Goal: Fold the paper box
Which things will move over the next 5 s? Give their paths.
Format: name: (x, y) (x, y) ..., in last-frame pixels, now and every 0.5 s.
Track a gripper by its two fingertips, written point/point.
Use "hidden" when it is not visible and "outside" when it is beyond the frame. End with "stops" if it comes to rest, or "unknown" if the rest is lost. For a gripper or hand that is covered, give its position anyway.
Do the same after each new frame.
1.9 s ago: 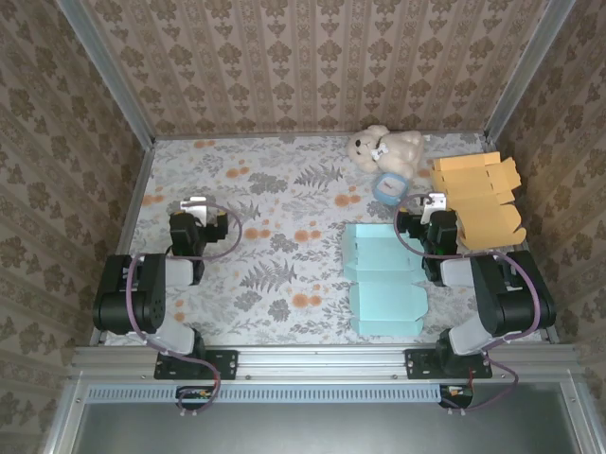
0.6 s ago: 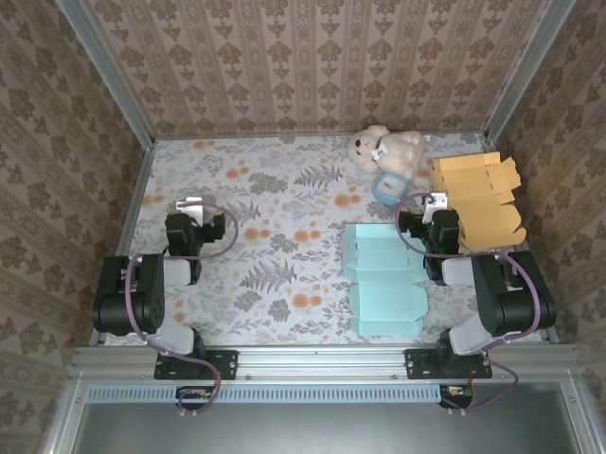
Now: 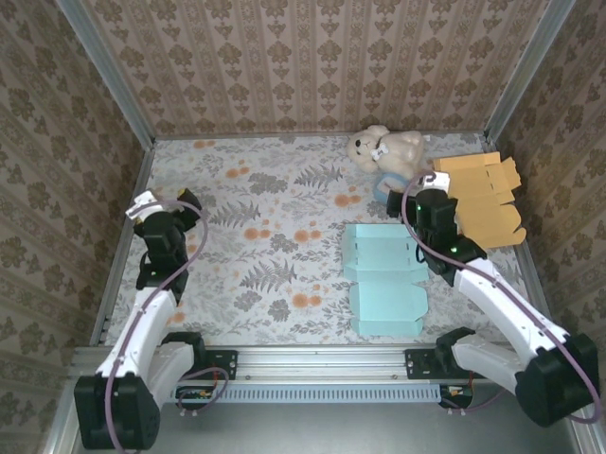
light blue paper box: (386, 278) (386, 278) (386, 278) (378, 270) (351, 265) (351, 265) (351, 264) (351, 264) (335, 267) (308, 245) (289, 239)
robot's left gripper: (151, 213)/(181, 193) (224, 239)/(256, 231) (241, 246)/(273, 242) (242, 244)/(274, 239) (243, 249)/(275, 242) (281, 235)/(314, 232) (289, 231)/(318, 232) (295, 236)/(307, 236) (296, 233)/(296, 233) (251, 215)/(252, 215) (239, 220)/(239, 220)
robot's right gripper: (400, 192)/(437, 197) (376, 254)/(411, 255) (371, 261)/(405, 265) (355, 261)/(387, 265) (329, 248)/(358, 254) (377, 246)/(406, 253) (396, 256)/(424, 262) (396, 257)/(424, 263) (390, 258)/(419, 262) (353, 233)/(388, 230) (303, 211)/(315, 189)

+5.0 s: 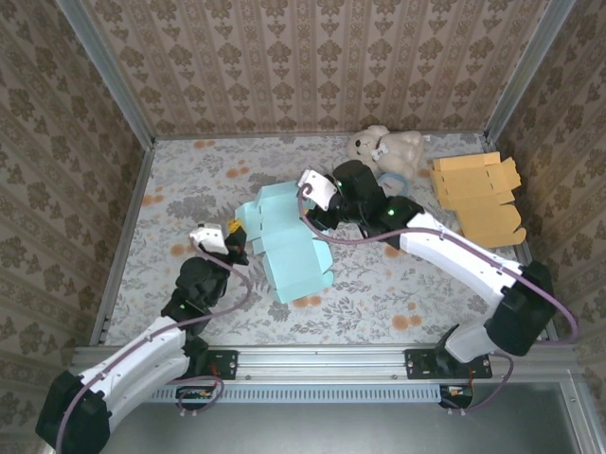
light blue paper box: (289, 239) (292, 244) (294, 246) (295, 247) (295, 248) (295, 251) (300, 249) (312, 242) (322, 249) (328, 257) (329, 258)
robot's left gripper: (238, 220)/(239, 220) (239, 226)/(239, 226) (239, 226)/(239, 226) (240, 226)/(241, 226) (241, 226)/(241, 226) (242, 227)/(242, 227) (232, 222)/(237, 223) (276, 233)/(280, 234) (295, 224)/(295, 224) (280, 218)/(280, 218) (298, 221)/(298, 221)
robot's right gripper: (303, 211)/(315, 189) (323, 211)/(325, 191) (313, 198)/(314, 179) (312, 198)/(311, 184) (309, 204)/(308, 194) (310, 201)/(309, 198) (315, 199)/(315, 199) (326, 198)/(326, 198) (336, 205)/(336, 205) (345, 215)/(345, 214) (343, 215)/(343, 215)

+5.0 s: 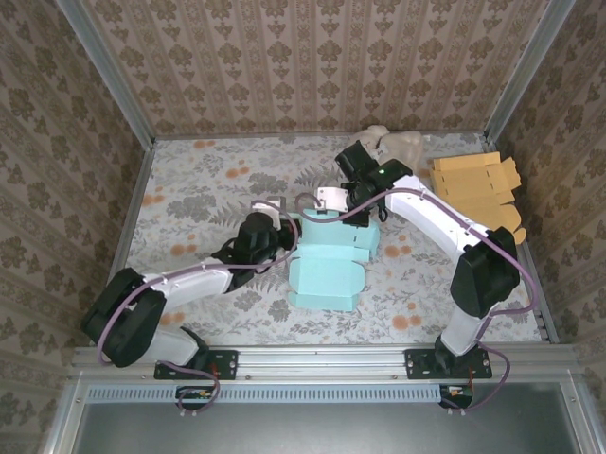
light blue paper box: (329, 258) (331, 262) (328, 257) (330, 255) (329, 254) (324, 249) (315, 252) (312, 253) (318, 250) (322, 248) (325, 247)
robot's left gripper: (298, 221)/(298, 221) (301, 219)/(301, 219) (289, 234)/(290, 234) (299, 239)/(299, 239) (312, 237)/(312, 237) (257, 226)/(257, 226) (248, 239)/(248, 239) (257, 245)/(262, 246) (269, 246)/(274, 247) (277, 243)/(283, 245) (285, 241)/(290, 243)
robot's right gripper: (343, 215)/(343, 215) (344, 219)/(344, 219) (343, 215)/(343, 214) (345, 215)/(345, 214) (346, 213)/(346, 213) (344, 210)/(344, 209) (317, 211)/(317, 210) (316, 211)/(316, 211) (322, 213)/(322, 212) stops

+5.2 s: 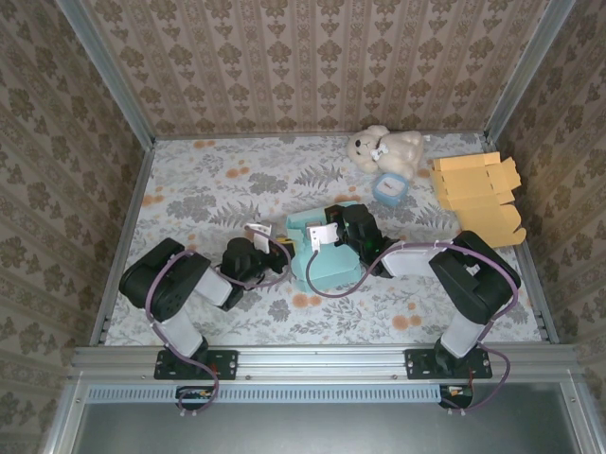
robot's left gripper: (290, 241)/(294, 243) (294, 237)/(297, 238) (294, 236)/(298, 238) (294, 233)/(300, 235) (294, 231)/(301, 233) (297, 230)/(305, 234) (293, 227)/(304, 232) (288, 227)/(298, 232) (267, 228)/(278, 232) (277, 223)/(286, 228) (290, 222)/(298, 227)

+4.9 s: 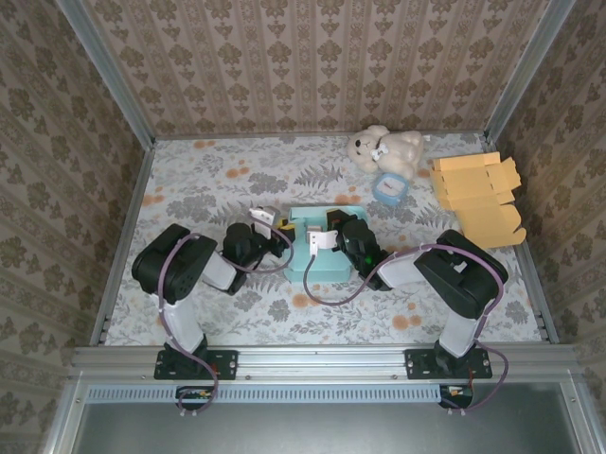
robot's left gripper: (286, 221)/(294, 226) (292, 217)/(301, 221) (291, 214)/(298, 216) (284, 213)/(288, 213) (282, 213)/(289, 213) (280, 214)/(291, 214) (285, 215)/(291, 216) (280, 216)/(291, 216) (271, 225)/(288, 228) (283, 209)/(292, 211) (286, 209)/(291, 210)

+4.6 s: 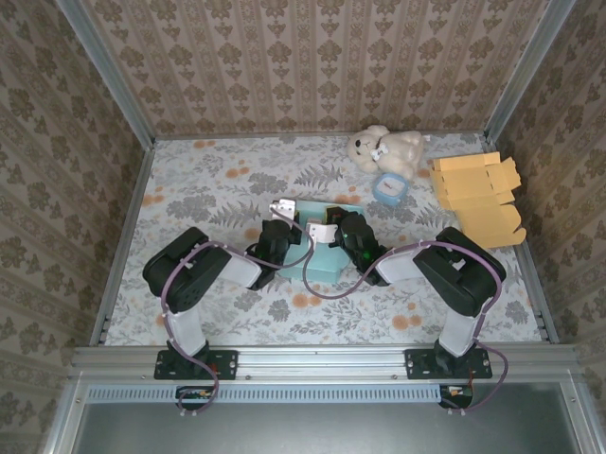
light blue paper box: (318, 240) (319, 240) (320, 240) (322, 242) (317, 247) (310, 253) (310, 257) (310, 259) (310, 262) (314, 263) (316, 263)
robot's left gripper: (285, 210)/(291, 210) (282, 210)/(293, 211) (286, 215)/(293, 216) (292, 216)/(293, 216) (287, 221)/(288, 222) (282, 229)/(283, 229) (279, 235)/(280, 235) (280, 235)/(281, 235) stops
robot's right gripper: (327, 211)/(327, 210) (328, 211)/(328, 210) (328, 211)/(328, 211) (328, 216)/(330, 210) (335, 223)/(342, 209) (338, 215)/(356, 209) (325, 218)/(342, 216) (321, 222)/(338, 222) (313, 228)/(328, 228) (333, 241)/(350, 239) (344, 244)/(361, 243)

